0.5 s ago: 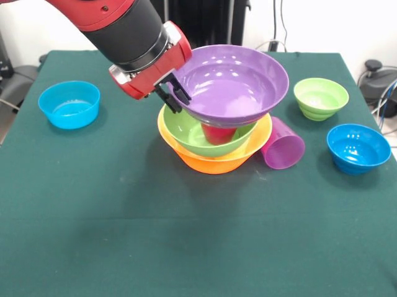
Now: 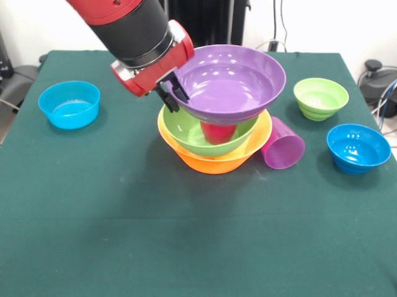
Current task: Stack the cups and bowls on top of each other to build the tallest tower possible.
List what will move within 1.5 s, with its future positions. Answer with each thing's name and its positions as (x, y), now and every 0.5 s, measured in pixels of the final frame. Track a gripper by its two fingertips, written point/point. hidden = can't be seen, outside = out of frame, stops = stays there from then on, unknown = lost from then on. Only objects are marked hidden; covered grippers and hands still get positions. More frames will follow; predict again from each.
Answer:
large purple bowl: (225, 85) (233, 81) (240, 79) (246, 80)
red cup: (218, 124) (221, 119) (225, 113) (228, 111)
large green bowl: (210, 123) (213, 119) (218, 115) (221, 114)
robot gripper: (176, 111)/(187, 101) (184, 104)/(195, 91) (192, 101)/(203, 86) (197, 101)/(208, 87)

